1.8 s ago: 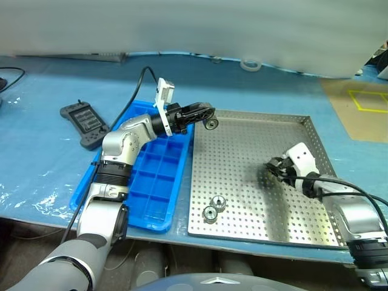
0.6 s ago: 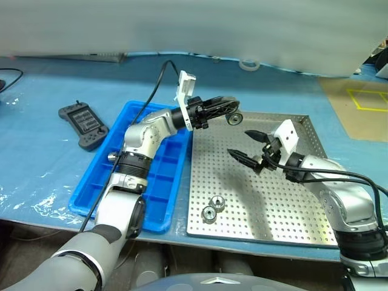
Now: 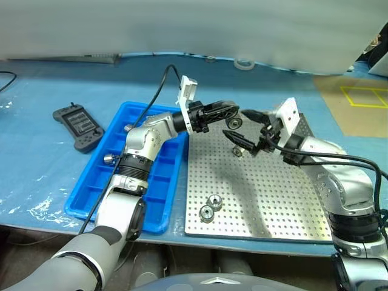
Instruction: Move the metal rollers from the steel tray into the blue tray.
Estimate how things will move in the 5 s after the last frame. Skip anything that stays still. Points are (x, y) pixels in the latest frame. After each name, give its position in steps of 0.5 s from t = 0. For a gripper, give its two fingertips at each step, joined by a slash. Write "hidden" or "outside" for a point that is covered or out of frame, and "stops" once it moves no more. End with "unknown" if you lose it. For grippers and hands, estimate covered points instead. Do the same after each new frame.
metal roller: (229, 107) (232, 109) (235, 114) (241, 128) (229, 108) (230, 108) (230, 108) (217, 111) (159, 127) (122, 160) (104, 174)
metal roller: (234, 122) (238, 124) (241, 130) (253, 156) (264, 185) (268, 189) (268, 191) (267, 191) (261, 189) (257, 188) (246, 182)
metal roller: (239, 150) (225, 141) (210, 130) (197, 121) hidden hidden hidden hidden (198, 120) (205, 121) (208, 121)
blue compartment tray: (132, 165) (133, 165) (133, 165) (133, 165) (133, 164) (133, 164) (133, 164) (133, 164) (134, 164) (141, 162) (143, 160)
left gripper: (239, 108)/(235, 104) (243, 110)/(239, 106) (246, 117)/(241, 112) (251, 133)/(246, 126) (240, 110)/(235, 105) (240, 110)/(236, 105) (240, 110)/(236, 105) (227, 113)/(222, 109) (169, 132)/(165, 124) (132, 163)/(127, 156) (116, 175)/(107, 167)
right gripper: (222, 130)/(241, 112) (214, 130)/(234, 111) (224, 130)/(239, 119) (237, 157)/(250, 143) (250, 186)/(256, 173) (254, 186)/(261, 174) (252, 178)/(261, 166) (246, 165)/(257, 153) (232, 147)/(244, 136) (205, 142)/(215, 128) (198, 142)/(207, 128)

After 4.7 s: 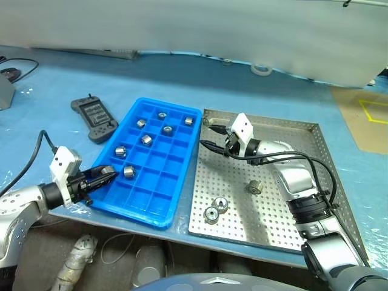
metal roller: (108, 171) (102, 176) (96, 180) (90, 183) (87, 184) (87, 184) (87, 184) (87, 184) (90, 183) stops
metal roller: (255, 187) (240, 179) (226, 171) (204, 161) (195, 156) (195, 155) (194, 158) (195, 157) (171, 144) (168, 147) (170, 149)
metal roller: (208, 121) (208, 122) (208, 122) (202, 121) (199, 121) (199, 121) (199, 121) (200, 121) (202, 121) stops
metal roller: (220, 204) (218, 204) (216, 204) (213, 203) stops
metal roller: (211, 215) (209, 214) (207, 213) (204, 213) stops
blue compartment tray: (144, 161) (143, 159) (142, 158) (136, 160) stops
left gripper: (118, 174)/(113, 167) (114, 176)/(104, 166) (110, 178)/(95, 165) (145, 144)/(131, 131) (165, 125)/(153, 113) (165, 126)/(154, 115) (163, 128)/(151, 116) (163, 128)/(151, 116) (151, 119)/(138, 109) (146, 116)/(130, 107) (151, 115)/(136, 106)
right gripper: (199, 141)/(209, 127) (198, 143)/(206, 129) (196, 145)/(204, 130) (204, 148)/(212, 134) (198, 155)/(207, 141) (195, 156)/(205, 143) (189, 169)/(198, 154) (189, 163)/(195, 152) (165, 149)/(172, 139) (163, 153)/(168, 135) (185, 136)/(193, 122)

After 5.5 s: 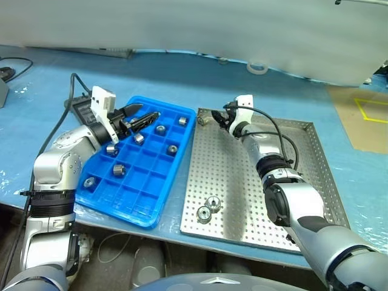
metal roller: (90, 182) (90, 182) (91, 182) (91, 182) (90, 182) (91, 182) (92, 181) (91, 182) (89, 183) (91, 182) (96, 177)
metal roller: (202, 121) (203, 120) (204, 120) (205, 121) (204, 122) (206, 121) (214, 119) (215, 132) (199, 156) (172, 160) (158, 164)
left gripper: (159, 113)/(144, 105) (158, 115)/(143, 107) (158, 117)/(142, 109) (157, 118)/(141, 110) (157, 118)/(141, 110) (158, 119)/(143, 110) (160, 119)/(146, 111) (163, 128)/(151, 116) (164, 145)/(156, 128) (134, 120)/(122, 106) (133, 129)/(119, 116)
right gripper: (212, 111)/(225, 106) (205, 110)/(218, 105) (200, 114)/(212, 108) (198, 117)/(210, 112) (198, 119)/(208, 114) (201, 122)/(209, 116) (210, 121)/(217, 117) (213, 135)/(218, 132) (200, 162)/(203, 156) (174, 166)/(176, 160) (159, 169)/(162, 163)

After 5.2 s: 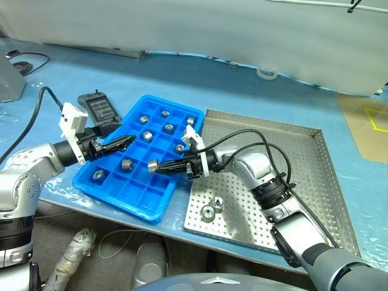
metal roller: (98, 175) (98, 176) (90, 181) (83, 186) hidden hidden (78, 190) (77, 191) (87, 196) hidden (96, 199)
metal roller: (179, 149) (179, 149) (172, 150) (166, 151) (165, 151) (164, 151) (162, 152) (161, 152) (167, 151) (174, 148) (171, 149)
metal roller: (153, 166) (161, 181) (153, 181) (150, 185) (151, 183) (150, 184) (149, 186) (148, 186) (155, 184) (166, 180) (165, 181)
metal roller: (216, 204) (216, 204) (212, 204) (207, 202) stops
metal roller: (208, 213) (207, 213) (202, 213) (198, 213) stops
blue compartment tray: (142, 156) (142, 156) (134, 159) (128, 162) (127, 163) (125, 163) (124, 164) (123, 164) (132, 164) (142, 163) (139, 165)
left gripper: (136, 137)/(122, 124) (137, 126)/(124, 114) (162, 153)/(153, 135) (150, 172)/(149, 152) (160, 186)/(161, 164) (160, 187)/(162, 165) (158, 187)/(162, 164) (150, 189)/(155, 166) (161, 190)/(166, 166) (172, 183)/(174, 161) (168, 176)/(168, 156)
right gripper: (154, 171)/(158, 165) (158, 178)/(159, 169) (201, 115)/(209, 109) (213, 122)/(222, 117) (218, 126)/(227, 122) (219, 129)/(229, 124) (216, 131)/(226, 126) (217, 133)/(227, 128) (217, 133)/(227, 128) (217, 134)/(227, 130) (228, 160)/(235, 150)

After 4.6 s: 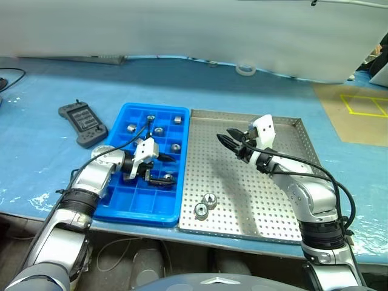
metal roller: hidden (96, 199) (99, 199) (102, 196) (102, 196) (102, 196) (105, 193) (105, 193) (101, 196) hidden hidden
metal roller: (210, 201) (206, 201) (209, 204) (210, 203) (213, 207) (222, 216) (219, 212) (217, 186) (221, 168) (216, 158) (213, 149)
metal roller: (201, 211) (197, 212) (200, 215) (201, 214) (204, 216) (212, 226) (207, 216) (206, 189) (210, 167) (205, 155) (201, 145)
left gripper: (175, 182)/(176, 160) (166, 175)/(166, 155) (166, 187)/(165, 165) (164, 178)/(161, 158) (178, 158)/(172, 142) (167, 158)/(162, 144) (175, 157)/(169, 141) (184, 149)/(175, 134) (190, 154)/(186, 138) (196, 156)/(197, 138) (206, 155)/(205, 136)
right gripper: (216, 134)/(227, 130) (231, 166)/(237, 155) (221, 209)/(218, 192) (222, 222)/(211, 191) (207, 215)/(198, 183) (218, 228)/(210, 195) (213, 219)/(215, 206) (213, 192)/(213, 181) (218, 173)/(220, 163) (213, 163)/(214, 153) (209, 154)/(211, 143)

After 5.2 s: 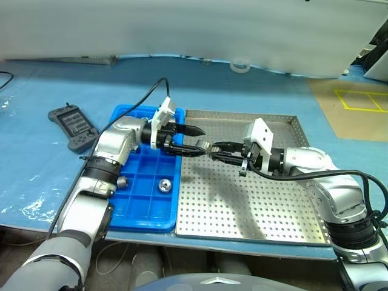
metal roller: (215, 150) (216, 151) (216, 150) (216, 150) (216, 150) (216, 150) (219, 147) (226, 157) (231, 157) (230, 165) (222, 174)
metal roller: (203, 147) (204, 147) (204, 146) (204, 147) (205, 146) (206, 145) (208, 140) (178, 105) (167, 114) (166, 123) (163, 131)
left gripper: (207, 152)/(206, 133) (206, 158)/(204, 145) (204, 164)/(203, 153) (205, 162)/(203, 144) (208, 157)/(205, 140) (210, 150)/(207, 140) (213, 145)/(209, 136) (184, 109)/(180, 102) (175, 117)/(170, 111) (173, 126)/(170, 120) (169, 135)/(166, 128)
right gripper: (210, 156)/(212, 145) (212, 155)/(213, 144) (212, 154)/(213, 144) (211, 154)/(213, 144) (211, 155)/(214, 144) (211, 155)/(214, 144) (213, 151)/(216, 141) (220, 161)/(224, 152) (226, 158)/(231, 151) (223, 162)/(230, 154) (217, 139)/(226, 131)

